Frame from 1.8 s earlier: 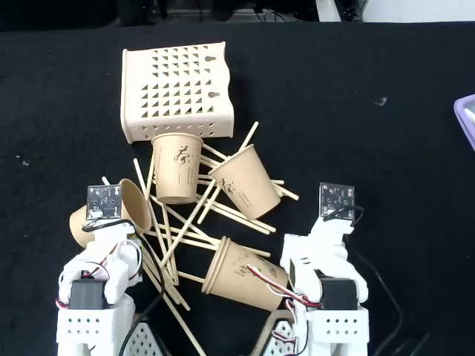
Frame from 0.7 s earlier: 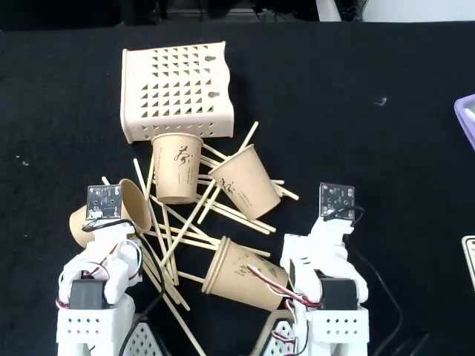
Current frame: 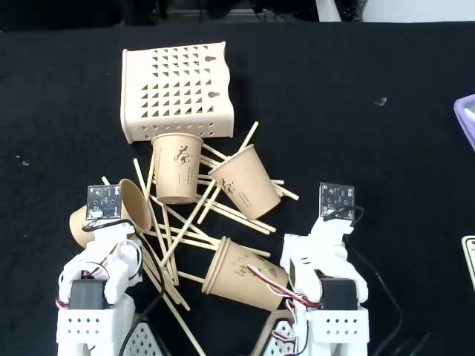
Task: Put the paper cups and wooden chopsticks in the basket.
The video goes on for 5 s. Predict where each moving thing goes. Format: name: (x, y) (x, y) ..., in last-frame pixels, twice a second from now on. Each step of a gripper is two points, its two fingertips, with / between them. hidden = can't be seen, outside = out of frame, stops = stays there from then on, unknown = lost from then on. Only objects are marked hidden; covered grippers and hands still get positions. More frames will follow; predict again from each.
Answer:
paper cup with leaf print: (111, 214) (111, 214) (107, 204) (55, 131) (6, 115) hidden hidden hidden hidden hidden hidden
left gripper: (119, 245)/(110, 245) (120, 244)/(111, 244) (117, 231)/(108, 231) (24, 172)/(4, 181) (25, 133)/(0, 159) (36, 79)/(0, 100) outside outside outside (2, 99)/(0, 119) outside
right gripper: (303, 241)/(312, 241) (303, 241)/(312, 241) (292, 198)/(303, 202) (307, 152)/(315, 151) (339, 151)/(371, 144) (312, 125)/(343, 122) (292, 148)/(324, 145) (273, 171)/(306, 167) (265, 180)/(298, 177) stops

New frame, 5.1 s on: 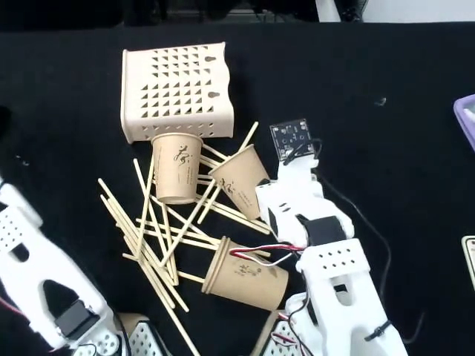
paper cup with leaf print: hidden hidden (0, 116) (6, 116) (13, 115) (35, 127) (55, 151) (55, 166) (53, 174) (69, 176) (95, 181)
left gripper: outside outside outside outside (0, 104)/(0, 122) (36, 109)/(9, 122) (73, 123)/(29, 132) (41, 103)/(12, 118) (19, 89)/(0, 108) outside (54, 178)/(10, 191)

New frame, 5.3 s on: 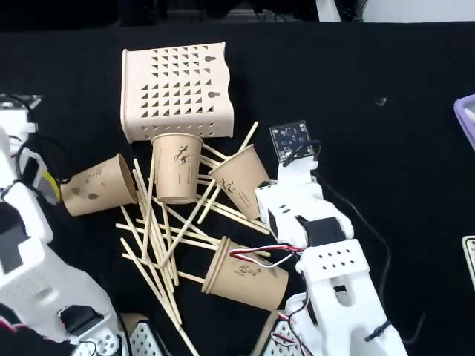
beige plastic basket: (177, 93) (177, 93) (177, 93) (164, 88) (87, 67) (87, 67) (87, 67) (87, 67) (90, 66) (113, 63) (138, 60)
left gripper: (59, 199)/(13, 204) (73, 94)/(22, 100) (131, 79)/(88, 83) (114, 76)/(82, 85) (56, 93)/(41, 100) (70, 51)/(34, 68) (82, 36)/(39, 59) (83, 50)/(55, 74) (81, 53)/(63, 73) (102, 57)/(87, 67) (123, 44)/(97, 55)

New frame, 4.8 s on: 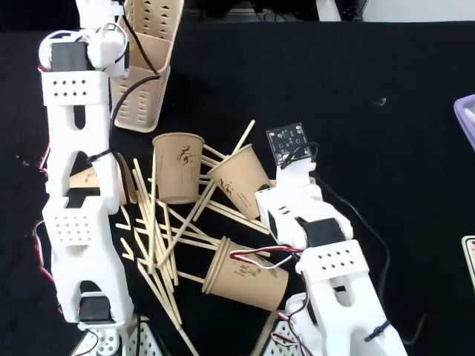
beige plastic basket: (141, 59) (134, 61) (134, 61) (138, 67) (157, 82) (165, 79) (170, 82) (172, 85) (197, 89) (203, 90) (215, 97)
left gripper: (125, 52)/(108, 56) (120, 32)/(82, 52) (108, 44)/(88, 67) (104, 68)/(92, 78) (119, 63)/(105, 67) (131, 36)/(106, 58) (138, 60)/(117, 72) (135, 71)/(120, 77) (156, 80)/(144, 82) (161, 83)/(151, 85) (171, 88)/(160, 88)
right gripper: (265, 185)/(298, 181) (265, 185)/(298, 181) (265, 185)/(298, 181) (265, 185)/(298, 181) (265, 185)/(298, 181) (275, 178)/(308, 174) (292, 133)/(326, 131) (252, 99)/(287, 94) (239, 95)/(273, 90) (245, 108)/(278, 104) (263, 128)/(289, 123)

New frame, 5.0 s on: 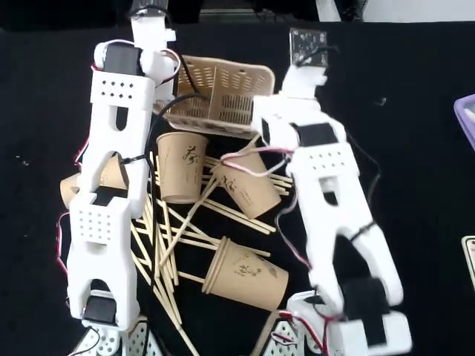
beige plastic basket: (215, 97) (215, 120) (209, 136) (210, 121) (206, 120) (205, 126) (205, 111) (206, 103) (207, 99) stops
paper cup with calligraphy: (182, 168) (179, 182) (174, 195) stops
paper cup with calligraphy: (246, 182) (252, 192) (255, 200) stops
left gripper: (171, 88)/(160, 88) (169, 114)/(156, 113) (161, 131)/(148, 130) (165, 111)/(151, 110) (160, 113)/(146, 112) (157, 117)/(143, 116) (156, 90)/(125, 93) (153, 83)/(116, 86) (128, 88)/(87, 94) (88, 102)/(43, 112) (49, 115)/(0, 130)
right gripper: (263, 128)/(289, 123) (266, 145)/(285, 141) (262, 157)/(278, 154) (260, 147)/(276, 144) (258, 139)/(273, 136) (257, 147)/(272, 144) (258, 121)/(282, 117) (247, 80)/(285, 78) (240, 89)/(279, 86) (235, 130)/(269, 124) (229, 172)/(258, 163)

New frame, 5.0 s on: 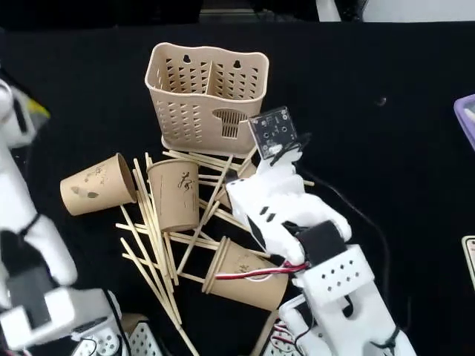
paper cup with calligraphy: (256, 199) (256, 199) (256, 200) (267, 203) (289, 182) (264, 91) (232, 54) (234, 52) (236, 71) (235, 83) (235, 83)
left gripper: (49, 115)/(0, 130) (85, 187)/(63, 197) (94, 197)/(74, 208) (93, 197)/(74, 208) (94, 201)/(76, 211) (97, 207)/(79, 216) stops
right gripper: (229, 172)/(258, 163) (225, 172)/(249, 169) (235, 194)/(248, 187) (272, 191)/(282, 189) (308, 172)/(318, 170) (292, 76)/(304, 77) (258, 40)/(270, 42) (258, 41)/(271, 42) (261, 52)/(283, 49) (246, 95)/(271, 88) (222, 158)/(242, 145)

